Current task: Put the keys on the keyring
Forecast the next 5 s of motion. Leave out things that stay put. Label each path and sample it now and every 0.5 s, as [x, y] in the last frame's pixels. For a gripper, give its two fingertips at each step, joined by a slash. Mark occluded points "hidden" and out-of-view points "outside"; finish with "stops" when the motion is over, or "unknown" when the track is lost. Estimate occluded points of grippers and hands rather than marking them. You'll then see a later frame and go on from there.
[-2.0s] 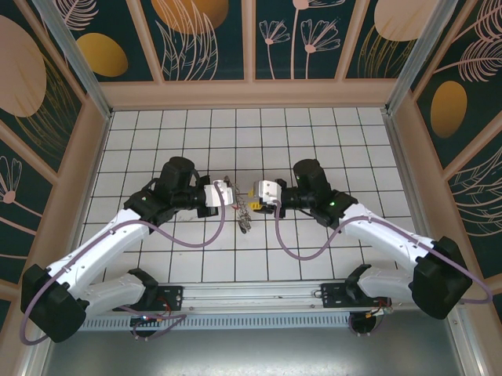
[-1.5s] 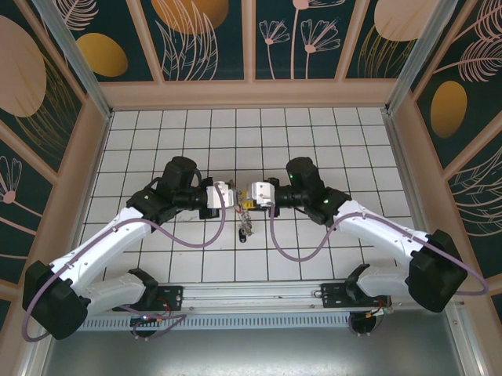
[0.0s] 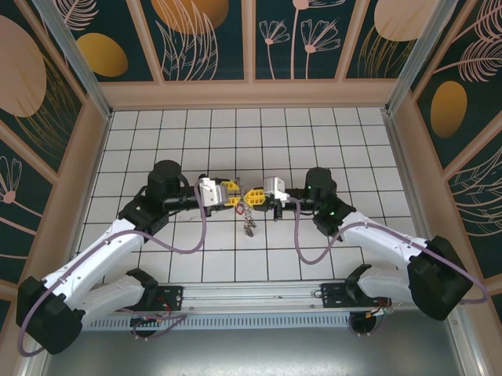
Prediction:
robot's left gripper: [238, 190]/[239, 198] [237, 196]/[238, 207] [241, 200]/[241, 201] [240, 199]/[240, 202] [239, 199]/[239, 199] [238, 199]/[238, 200] [240, 200]/[240, 201] [240, 202]/[240, 204] [240, 193]/[241, 202] [242, 189]/[243, 200] [234, 195]/[239, 213]

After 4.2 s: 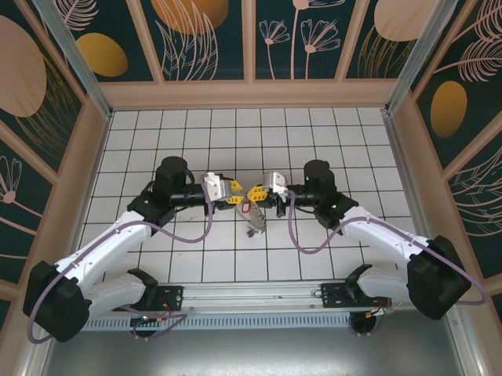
large metal keyring plate: [248, 207] [247, 207] [246, 206] [245, 202] [247, 199] [250, 199] [247, 202] [243, 196] [240, 188] [236, 178] [232, 166]
key with red tag: [246, 207] [246, 206] [244, 205] [242, 201] [244, 199] [246, 198] [243, 200] [240, 195] [237, 189] [231, 179] [225, 165]
key with black tag: [251, 233] [252, 232] [248, 231] [247, 225] [254, 221] [263, 218] [245, 226] [241, 222] [241, 213] [234, 205] [226, 191]
robot's left gripper: [242, 189]/[243, 198] [238, 193]/[240, 207] [236, 192]/[241, 209] [242, 196]/[245, 208] [245, 194]/[248, 206] [247, 197]/[248, 203] [244, 200]/[244, 201] [238, 195]/[238, 196] [230, 180]/[230, 181] [224, 166]/[224, 167] [219, 146]/[219, 146]
robot's right gripper: [249, 196]/[249, 196] [249, 195]/[249, 195] [247, 195]/[247, 195] [246, 191]/[246, 191] [246, 190]/[246, 190] [246, 191]/[246, 191] [247, 194]/[247, 194] [247, 192]/[247, 192] [244, 183]/[244, 183] [262, 185]/[266, 175] [277, 170]/[286, 161]

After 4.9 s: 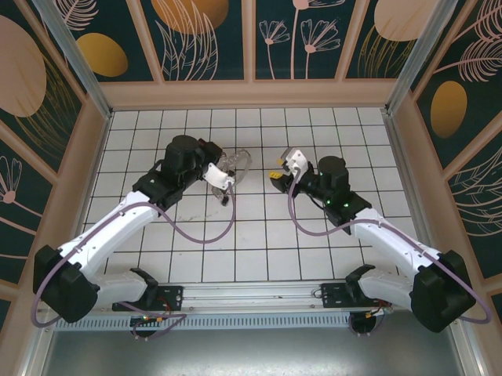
large metal keyring plate: [232, 169] [232, 154] [231, 155] [234, 189] [231, 208] [231, 218] [256, 212] [262, 210] stops
key with red tag: [225, 168] [225, 151] [226, 150] [234, 186] [235, 203] [238, 210] [264, 203] [270, 202] stops
key with black tag: [224, 199] [232, 157] [213, 171] [232, 211] [218, 227] [208, 237] [234, 233] [245, 233] stops
robot's left gripper: [218, 148]/[218, 149] [218, 123]/[218, 124] [222, 128]/[221, 128] [227, 169]/[227, 170] [233, 197]/[233, 197] [243, 205]/[243, 208] [265, 192]/[267, 198] [239, 160]/[250, 172] [156, 167]/[186, 171] [150, 173]/[179, 174] [135, 174]/[163, 171]
robot's right gripper: [271, 172]/[279, 162] [297, 168]/[308, 160] [303, 172]/[315, 165] [305, 172]/[317, 165] [305, 175]/[317, 169] [310, 179]/[323, 173] [320, 176]/[333, 173] [333, 166]/[363, 164] [340, 178]/[370, 179] [335, 180]/[362, 180] [339, 169]/[366, 171]

